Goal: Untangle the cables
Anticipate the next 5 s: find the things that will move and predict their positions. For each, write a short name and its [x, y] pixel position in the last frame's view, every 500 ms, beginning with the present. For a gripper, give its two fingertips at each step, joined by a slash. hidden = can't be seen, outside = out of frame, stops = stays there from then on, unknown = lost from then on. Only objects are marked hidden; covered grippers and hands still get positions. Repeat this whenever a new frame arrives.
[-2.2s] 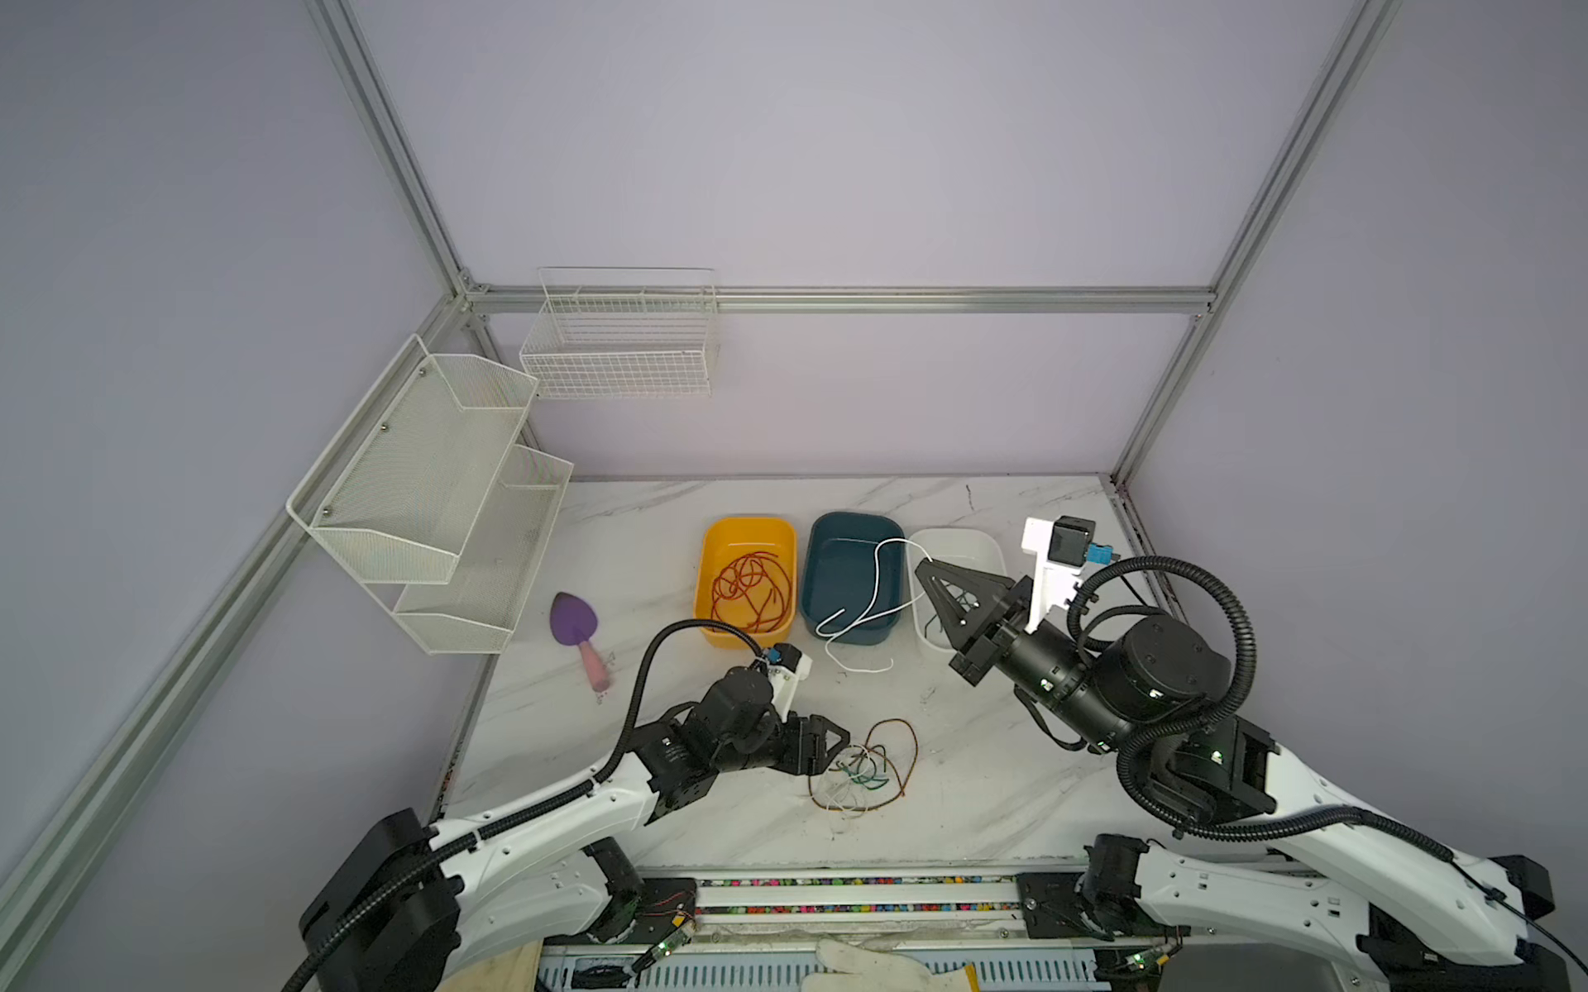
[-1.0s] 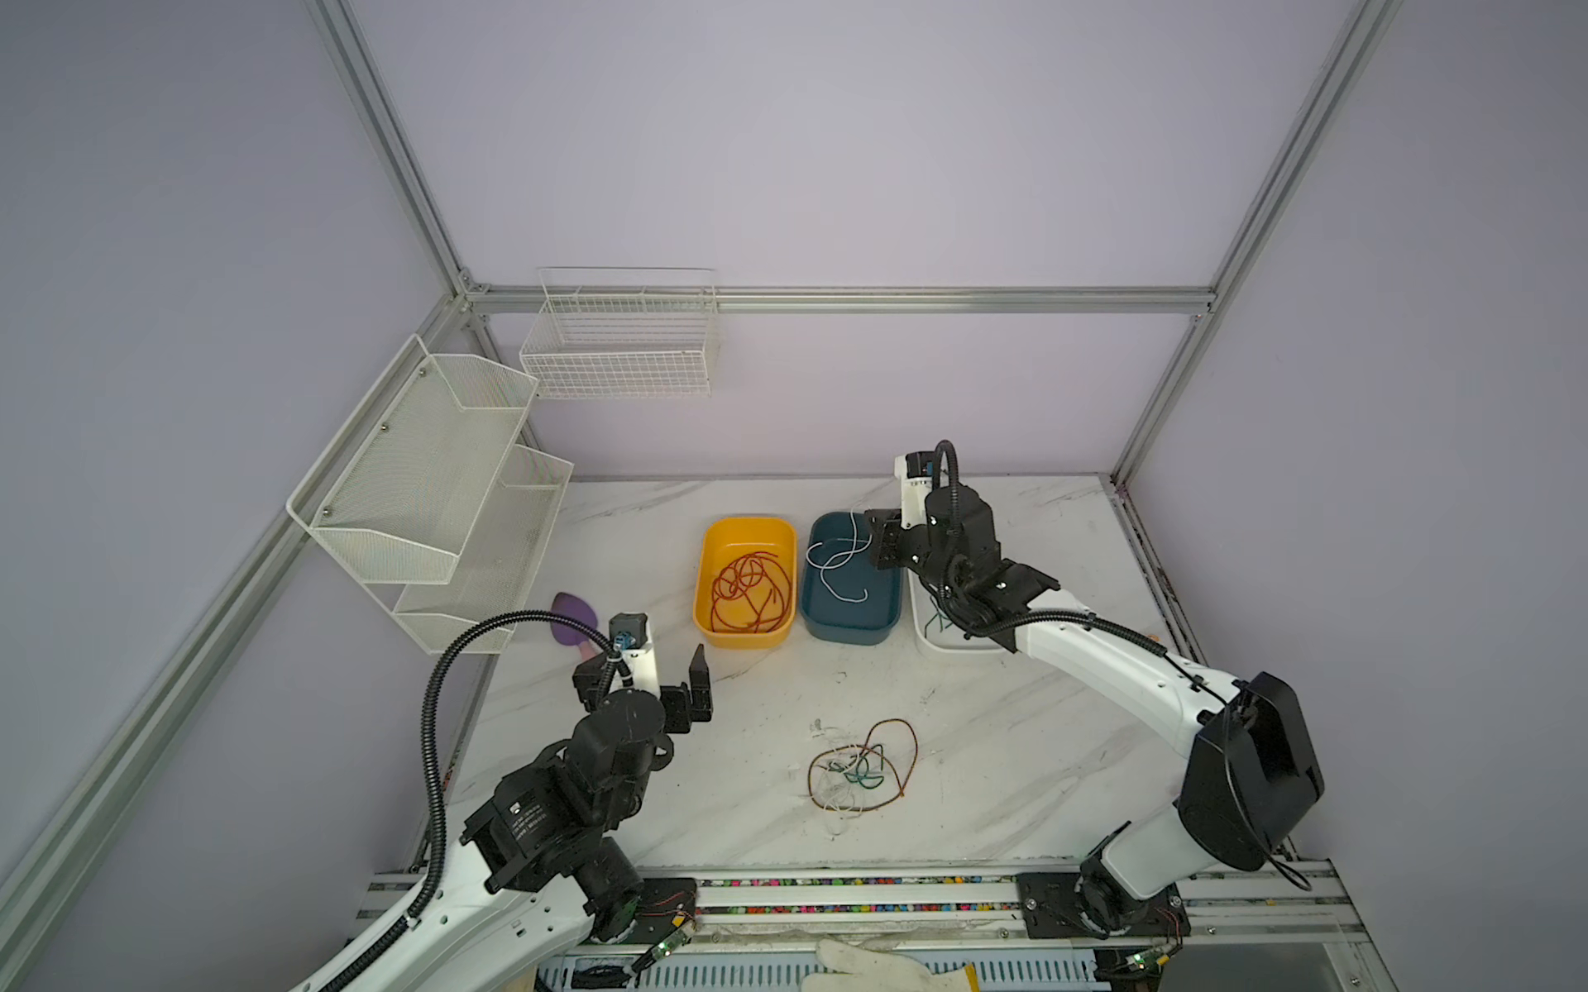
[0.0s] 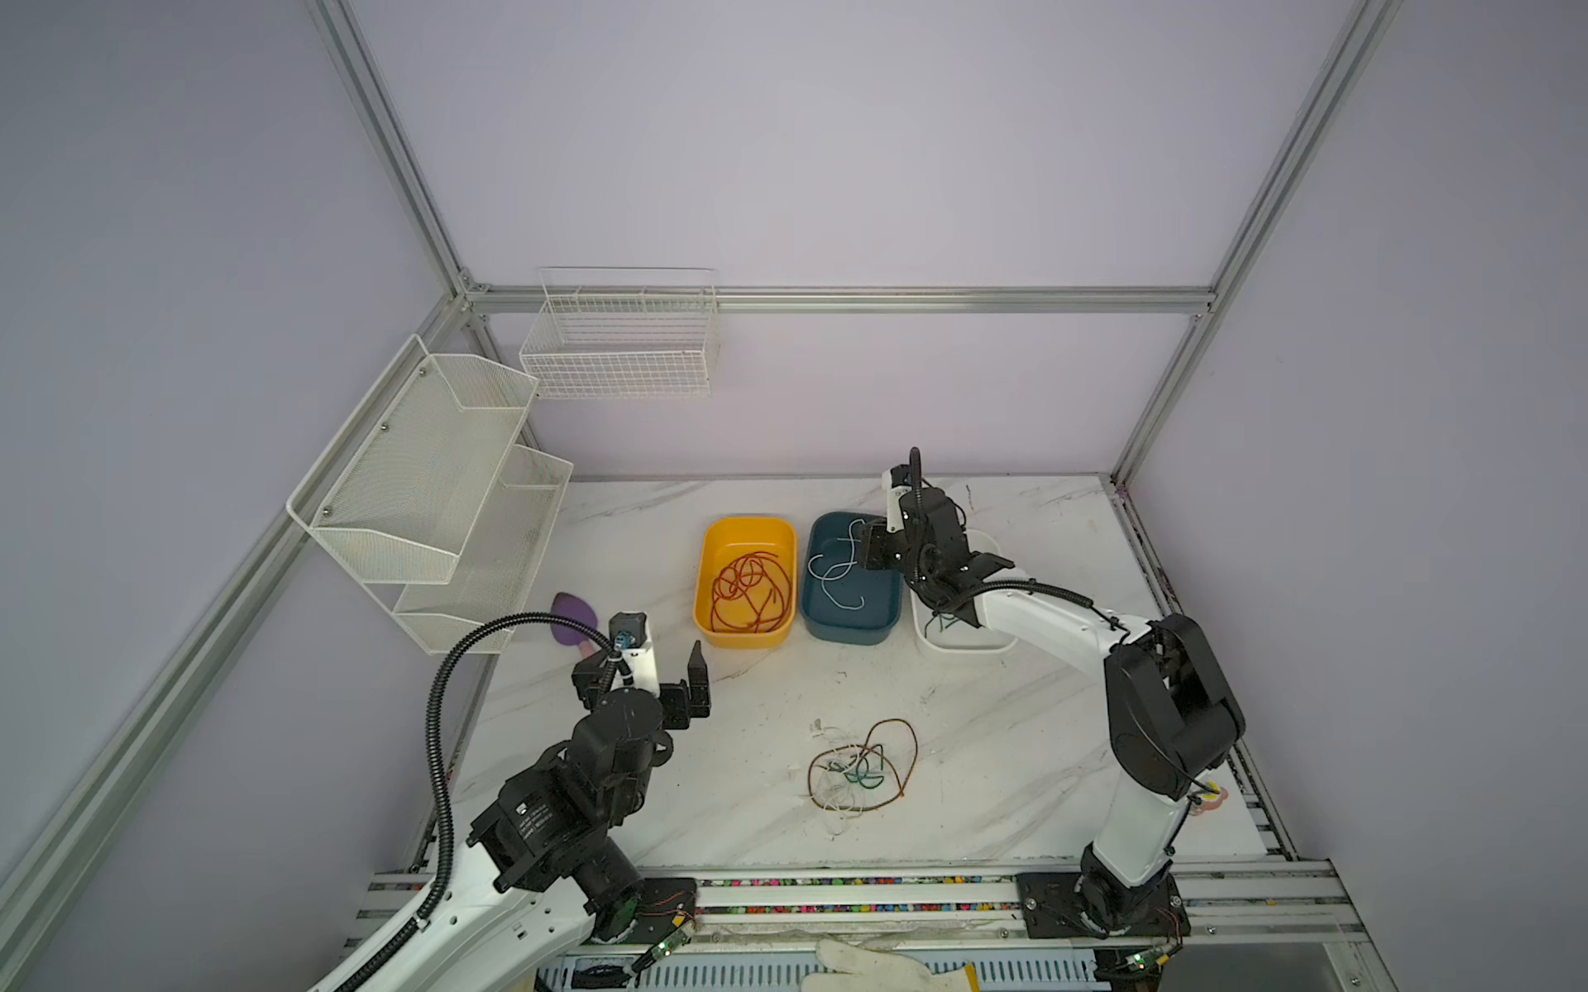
white cable: [851, 769] [851, 769] [851, 769] [851, 769] [851, 769] [851, 769] [848, 764] [842, 732] [834, 682] [826, 632] [806, 593]
white cable: [856, 776] [856, 776] [856, 776] [856, 776] [856, 776] [856, 776] [856, 776] [853, 767] [847, 750] [841, 734] [815, 730]
red cable: [866, 766] [866, 766] [866, 766] [866, 766] [866, 766] [866, 766] [866, 766] [860, 756] [849, 739] [839, 722] [820, 725]
green cable: [858, 769] [858, 769] [858, 769] [858, 769] [858, 769] [858, 769] [856, 766] [850, 756] [844, 744] [839, 732] [810, 726]
robot's left gripper: [621, 642]/[699, 645] [624, 642]/[702, 645] [626, 643]/[703, 647] [651, 649]/[725, 659] [665, 655]/[736, 670] [670, 657]/[740, 673] [666, 653]/[736, 668] [663, 652]/[733, 666] [662, 652]/[733, 666] [675, 658]/[743, 676] [695, 664]/[760, 687]
robot's right gripper: [862, 528]/[864, 528] [863, 542]/[867, 542] [859, 545]/[877, 547] [854, 616]/[885, 616] [841, 724]/[873, 716] [841, 751]/[864, 745] [849, 752]/[855, 750] [849, 716]/[850, 715] [831, 654]/[833, 653] [825, 584]/[827, 583] [812, 529]/[814, 528]

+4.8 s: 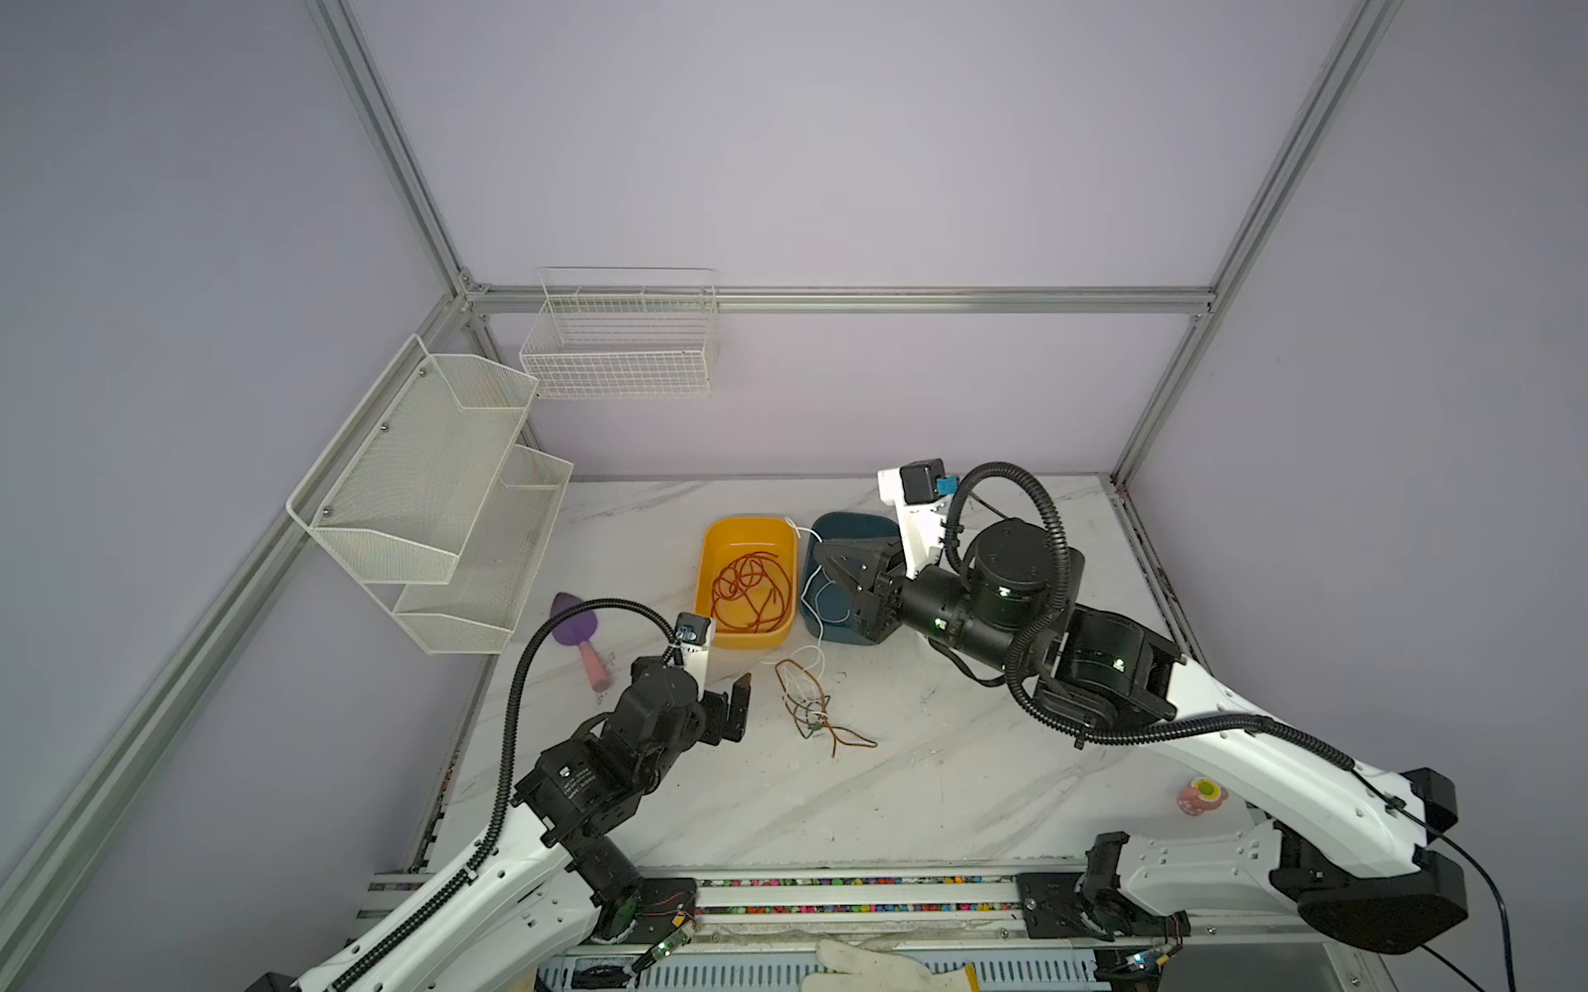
white cable: [811, 600] [799, 583] [821, 533] [816, 511] [816, 503] [838, 494] [852, 489] [869, 484] [924, 474] [981, 464] [1052, 422]
white cable: [816, 722] [814, 742] [816, 732] [814, 724] [811, 723] [809, 726] [811, 728] [814, 734] [811, 749] [809, 764] [809, 764]
red cable: [816, 709] [826, 749] [829, 729] [827, 725] [823, 726] [821, 727] [823, 728] [826, 737] [823, 756] [819, 776] [819, 776]
green cable: [811, 717] [809, 739] [814, 729] [810, 725] [807, 726] [808, 728] [809, 729] [811, 732] [809, 744] stops
robot's left gripper: [680, 658]/[748, 678] [726, 679]/[784, 710] [751, 704]/[805, 733] [786, 699]/[834, 724] [813, 712]/[844, 726] [818, 713]/[832, 719] [812, 727]/[828, 733] [818, 742]/[823, 744] [815, 752]/[816, 752] [802, 770]/[803, 770] [801, 768]/[802, 768]
robot's right gripper: [816, 550]/[818, 549] [804, 514]/[806, 513] [832, 445]/[834, 444] [810, 409]/[812, 408] [825, 390]/[827, 390] [854, 385]/[856, 384] [891, 368]/[893, 367] [929, 349]/[931, 348] [1050, 320]/[1053, 320] [1127, 283]/[1130, 284] [1081, 301]/[1084, 301]

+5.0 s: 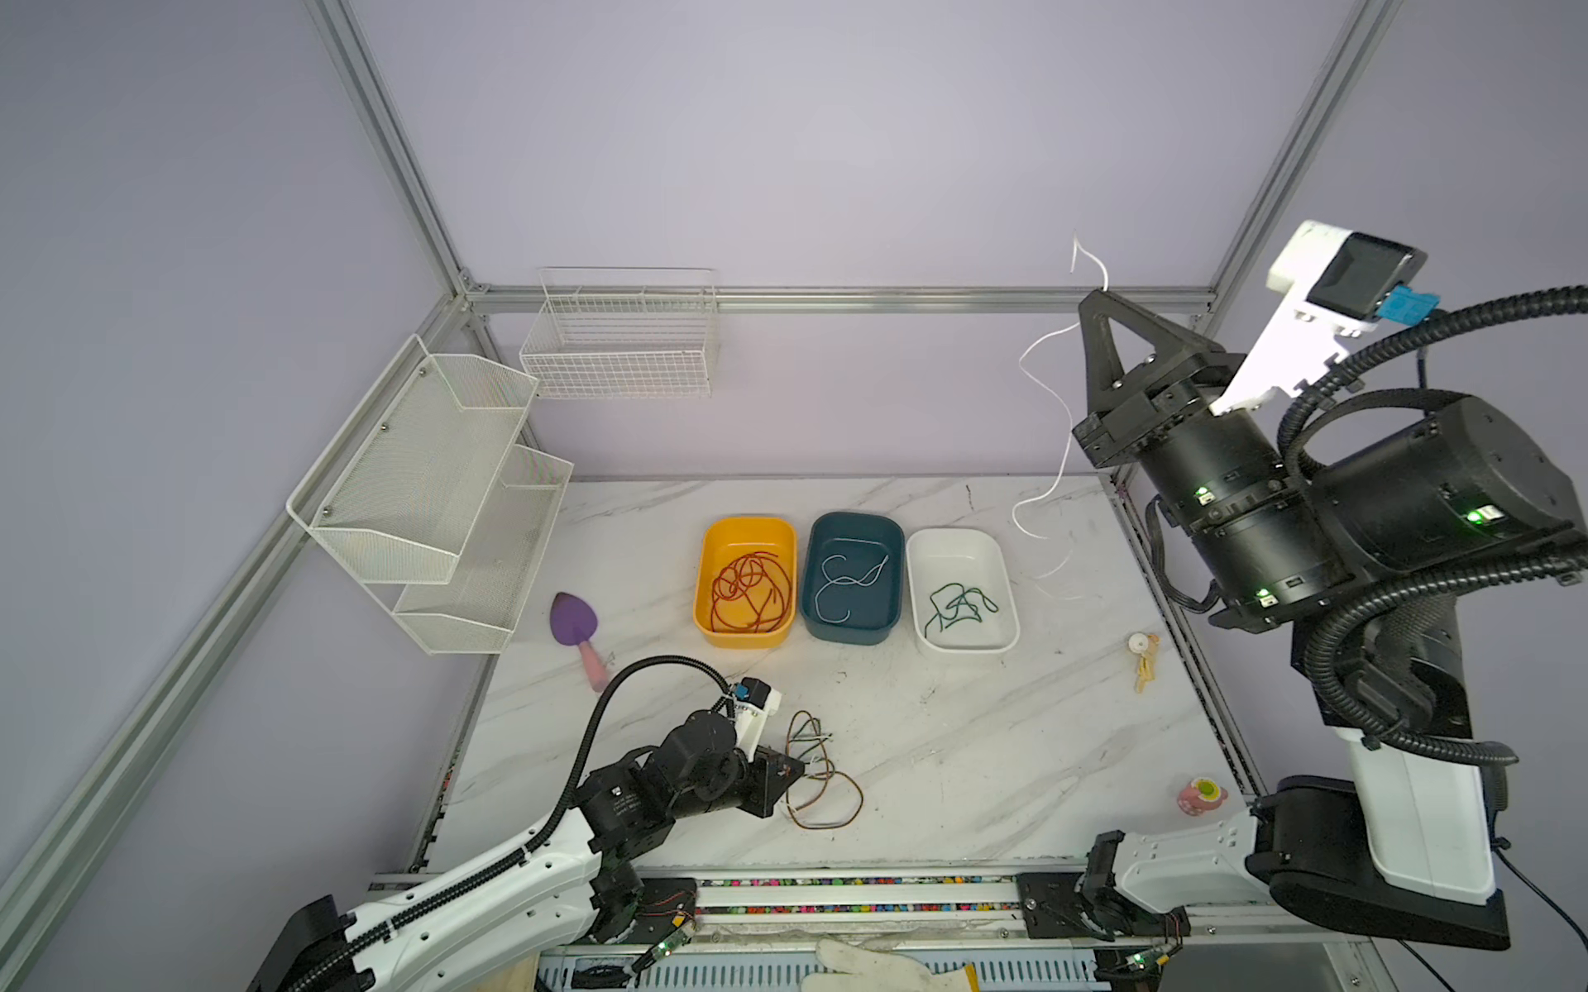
white cable: [1052, 422] [888, 508] [913, 457] [898, 479] [873, 521] [863, 552] [856, 575] [849, 590] stops
white cable: [809, 764] [799, 749] [782, 743] stops
red cable: [819, 776] [791, 742] [767, 727] stops
green cable: [806, 756] [799, 759] [774, 744] stops
robot's left gripper: [801, 768]/[802, 768] [791, 726]/[792, 727] [762, 706]/[763, 707] stops
robot's right gripper: [1081, 301]/[1083, 301] [943, 357]/[946, 356] [901, 357]/[904, 356] [902, 356]/[904, 356] [880, 397]/[882, 397] [866, 447]/[868, 447] [852, 503]/[854, 503] [847, 553]/[849, 553] [852, 560]/[854, 560] [849, 557]/[864, 558] [843, 554]/[868, 553]

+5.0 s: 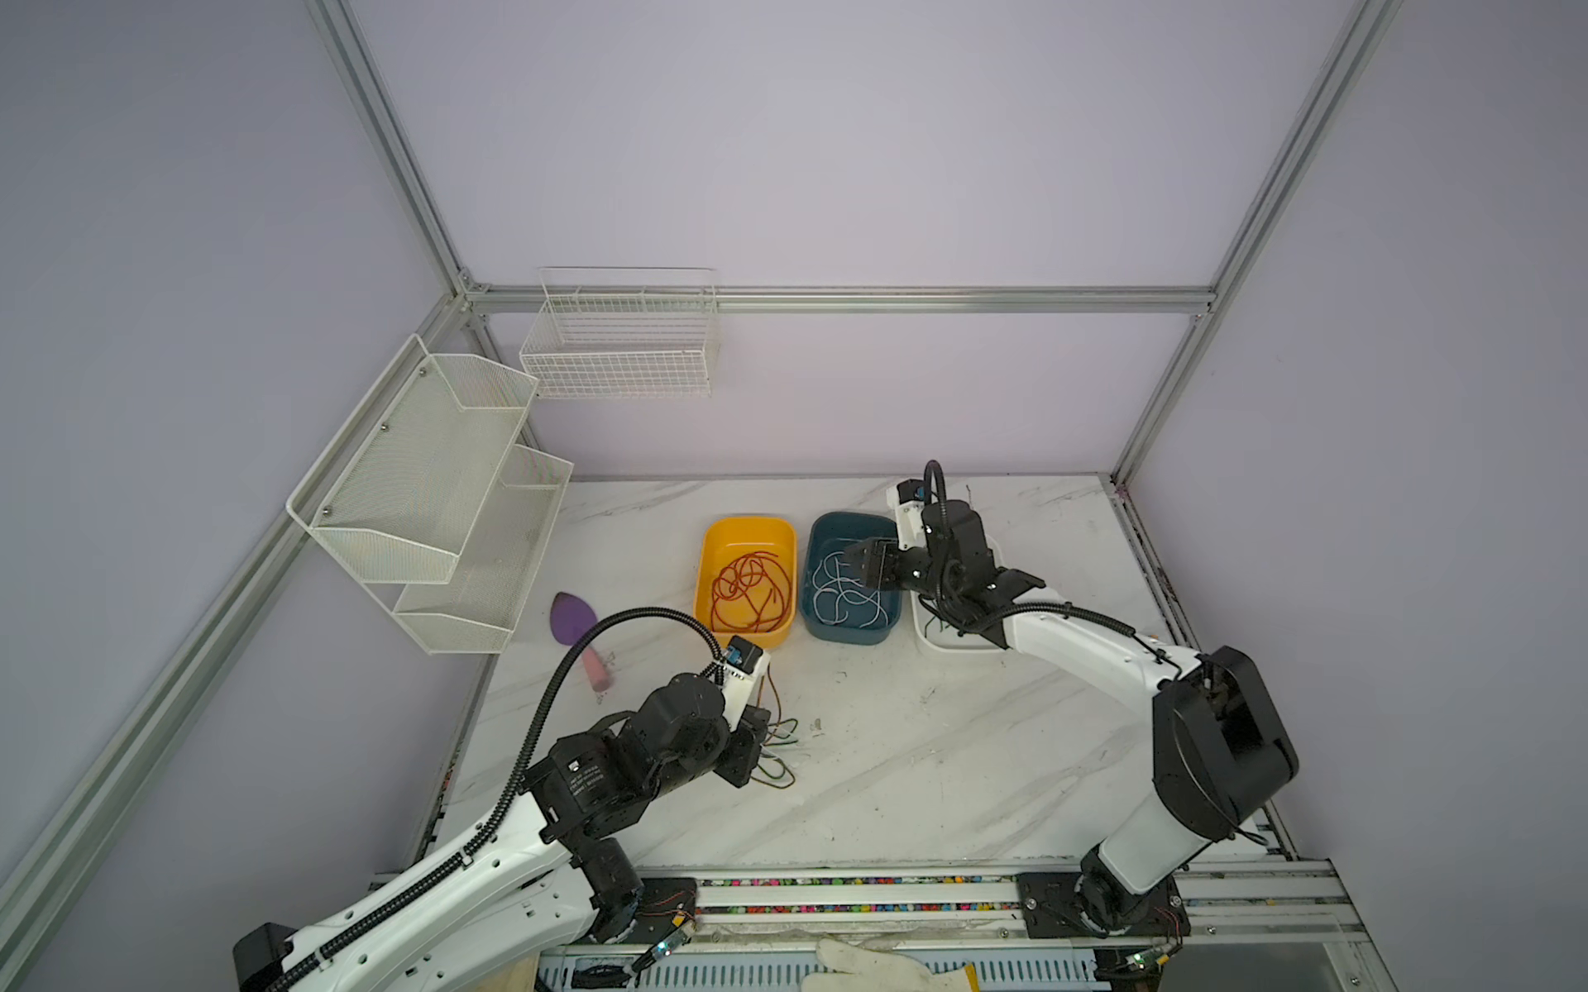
white cable: [787, 744] [787, 744] [787, 744] [787, 744] [787, 744] [787, 744] [787, 744] [787, 744] [790, 743] [803, 737] [838, 712]
robot's right gripper: [843, 554]/[868, 553] [814, 702]/[836, 693] [808, 745]/[832, 744] [794, 757]/[816, 759] [795, 749]/[802, 749] [797, 746]/[810, 747] [795, 759]/[815, 764] [791, 762]/[808, 768] [795, 765]/[799, 766] [819, 741]/[820, 741] [883, 694]/[885, 694]

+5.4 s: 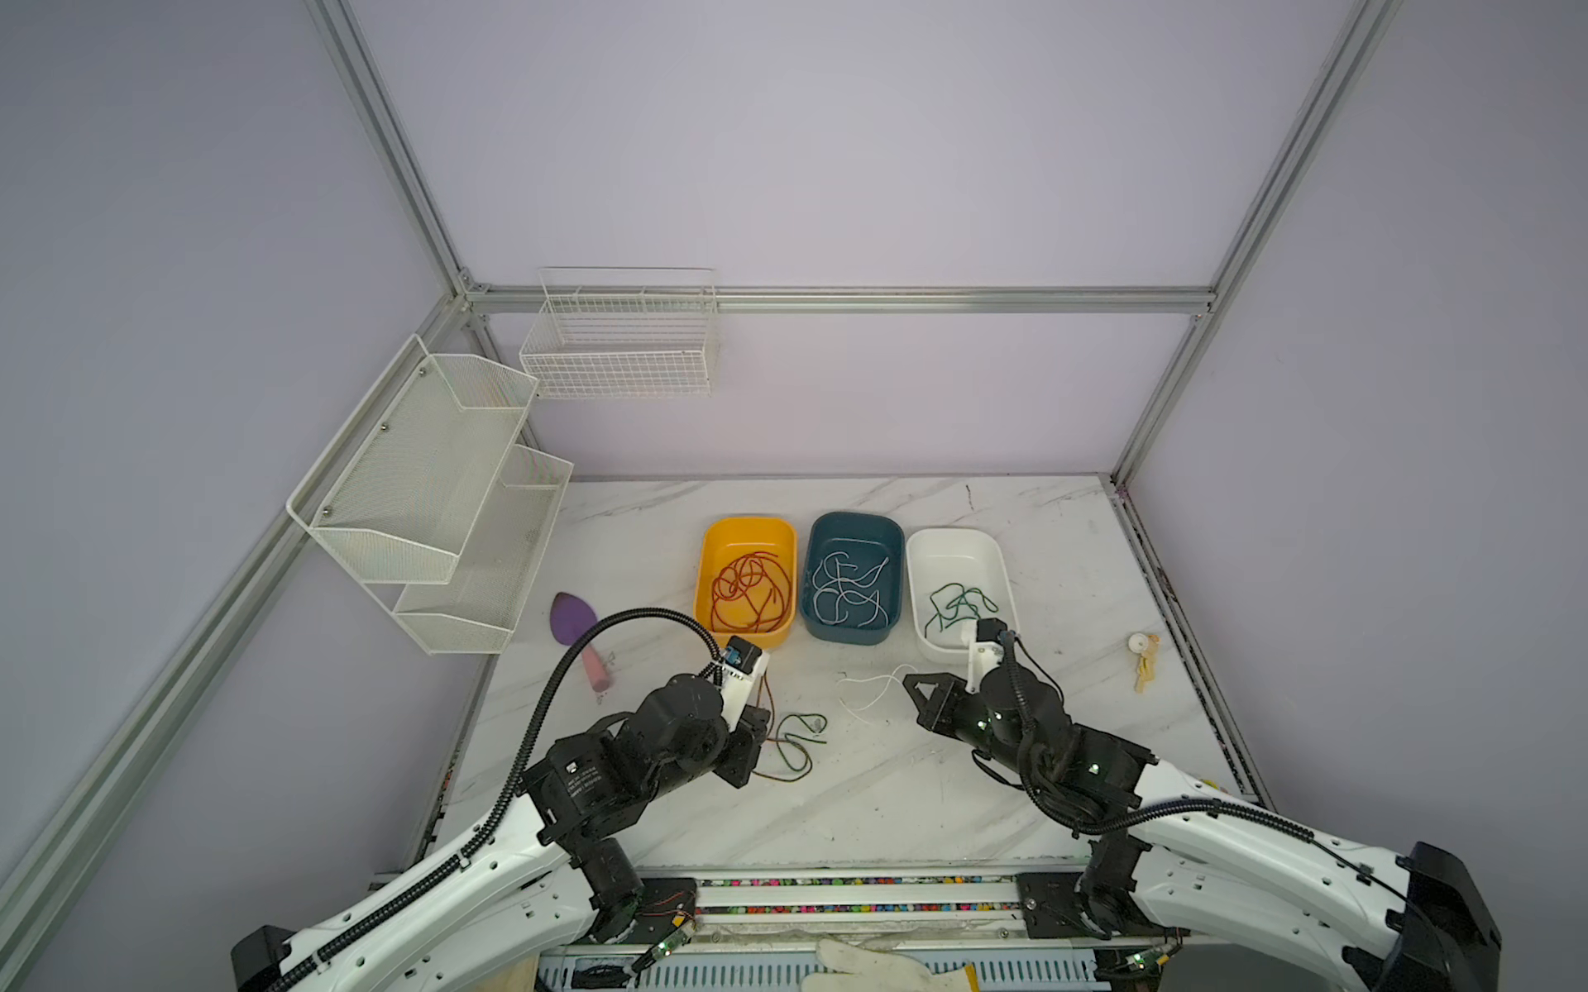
white cable: [866, 692] [893, 636] [908, 588] [871, 547] [869, 539] [864, 558] [859, 573] stops
robot's right gripper: [908, 678]/[909, 678] [948, 621]/[950, 622] [954, 580]/[956, 580] [903, 534]/[905, 534] [907, 511]/[909, 511] [894, 534]/[896, 535] [880, 563]/[881, 563] [875, 564]/[882, 566] [875, 548]/[890, 552] [869, 579]/[890, 583] [822, 698]/[847, 694]

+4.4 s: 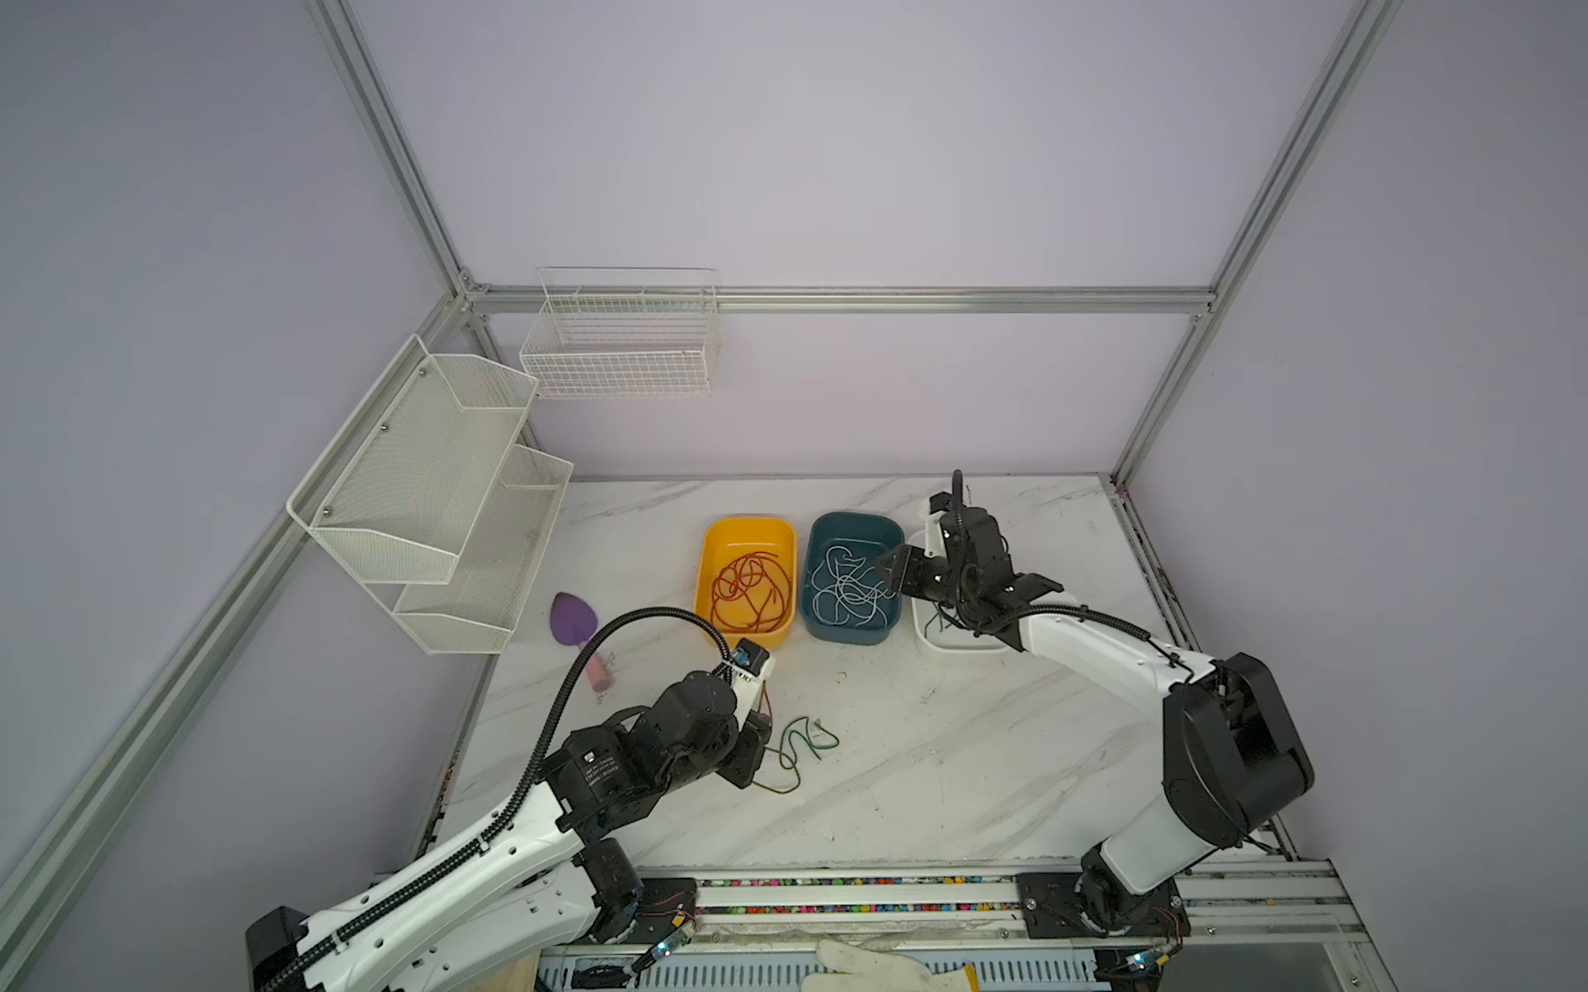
green cable: [806, 742] [806, 742] [806, 742] [806, 742] [808, 741] [826, 724] [863, 687] [901, 650] [936, 621] [956, 601] [966, 586]
robot's right gripper: [874, 563]/[894, 568] [824, 680]/[849, 677] [805, 733]/[831, 728] [798, 732]/[821, 727] [804, 736]/[817, 732] [817, 729]/[820, 728] [830, 707]/[833, 707] [902, 650]/[905, 650] [940, 629]/[943, 630] [979, 577]/[982, 578] [995, 563]/[997, 564]

